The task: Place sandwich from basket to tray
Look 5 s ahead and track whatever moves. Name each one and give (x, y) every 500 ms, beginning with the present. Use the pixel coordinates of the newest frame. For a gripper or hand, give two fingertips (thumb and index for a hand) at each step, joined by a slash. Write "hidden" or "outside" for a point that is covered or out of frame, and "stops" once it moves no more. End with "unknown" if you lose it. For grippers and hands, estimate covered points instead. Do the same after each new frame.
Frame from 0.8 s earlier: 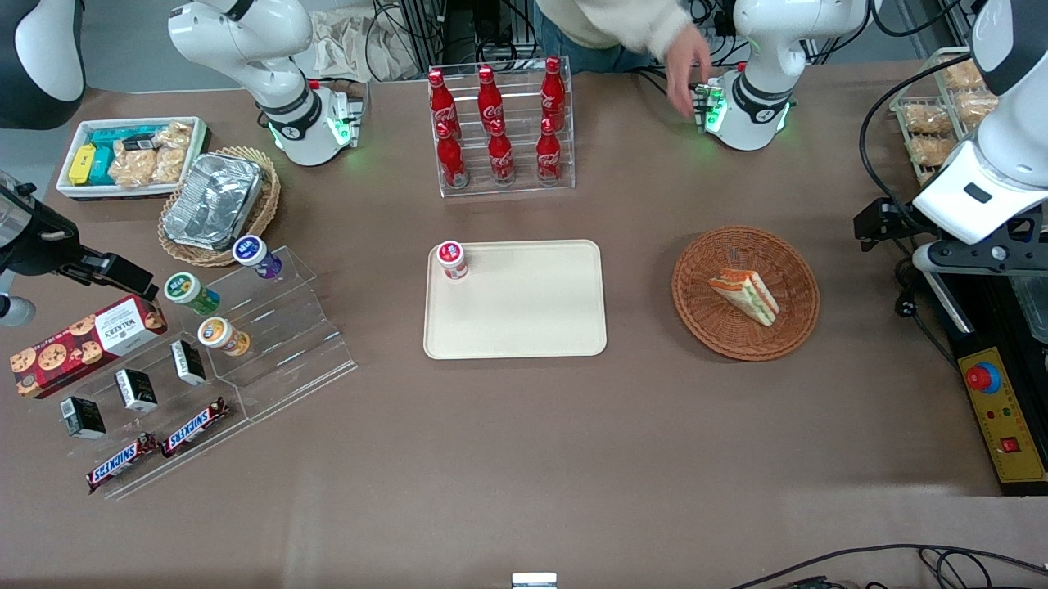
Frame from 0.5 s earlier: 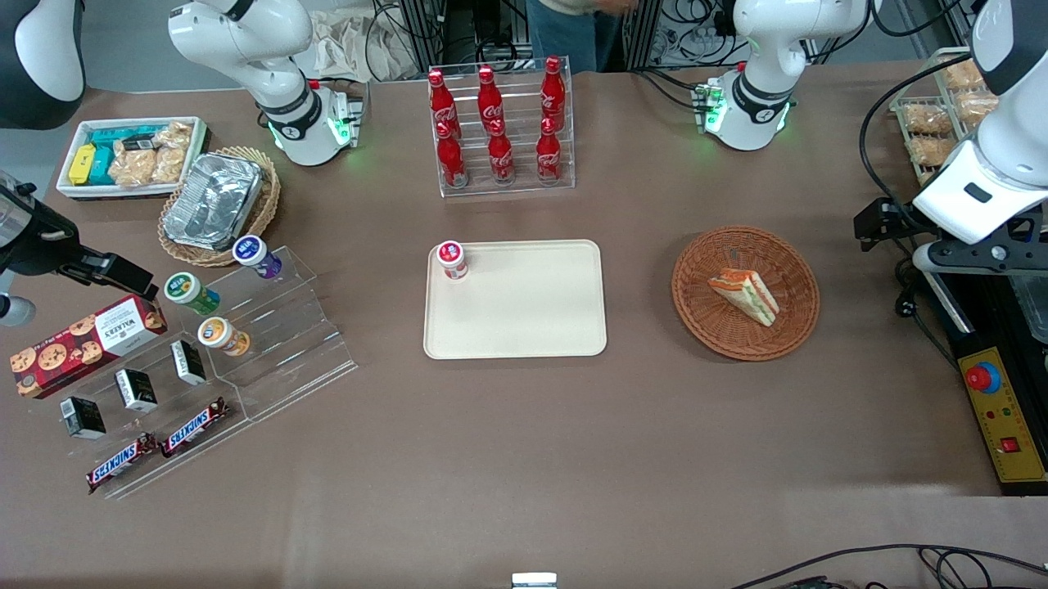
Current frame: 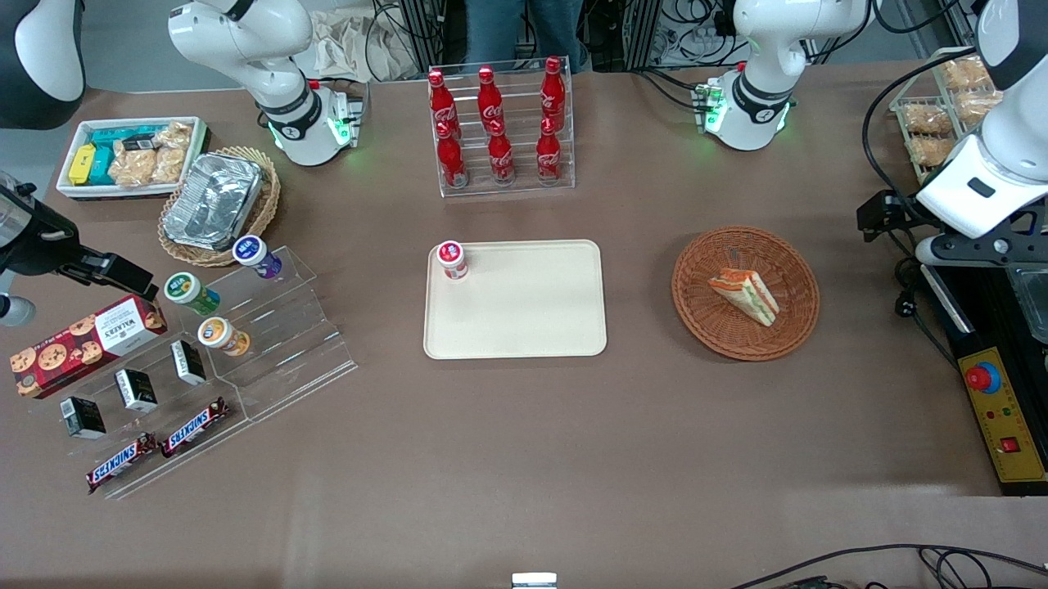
wrapped triangular sandwich: (745, 294) (745, 294) (745, 294) (745, 294) (745, 294) (748, 293) (761, 287) (809, 264) (852, 236) (789, 244) (709, 261)
human hand: outside (355, 20)/(346, 26) (396, 26)/(387, 33) (437, 32)/(429, 40) (449, 17)/(441, 24) (430, 7)/(421, 13) (355, 11)/(346, 18) outside outside outside outside
gripper: (868, 235)/(940, 235) (839, 228)/(903, 227) (807, 251)/(855, 230) (757, 282)/(792, 255) (738, 296)/(765, 266) (738, 292)/(754, 276) (757, 281)/(767, 273) (813, 255)/(820, 249) (855, 223)/(865, 218) (820, 224)/(830, 220) (699, 239)/(709, 237)

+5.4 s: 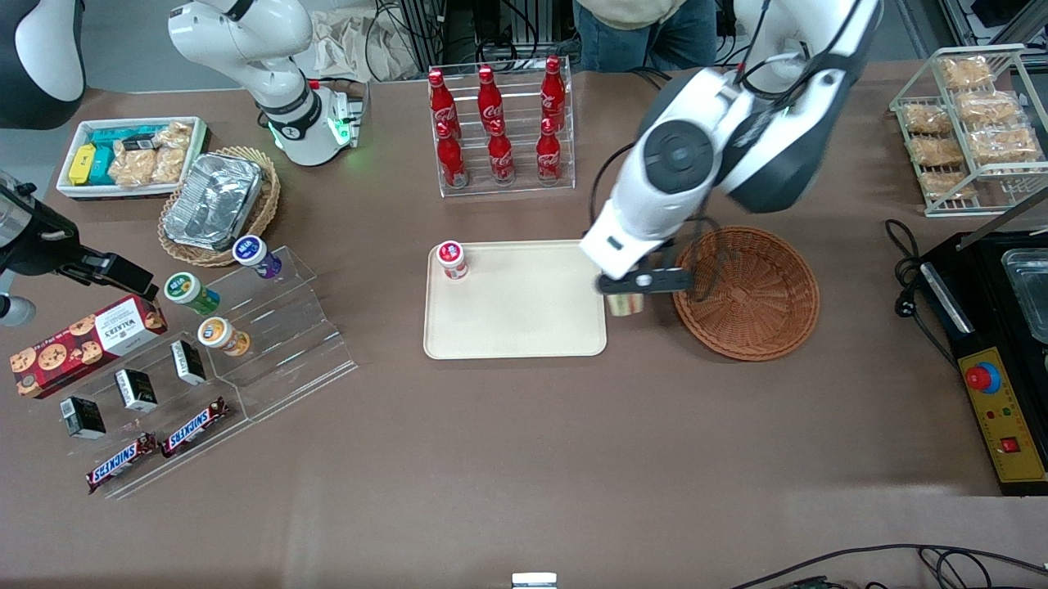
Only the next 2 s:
wrapped triangular sandwich: (622, 283) (581, 301) stops
gripper: (613, 257)/(622, 256) (570, 276)/(577, 276) (572, 291)/(589, 291) (634, 298)/(684, 290) (795, 294)/(853, 286)

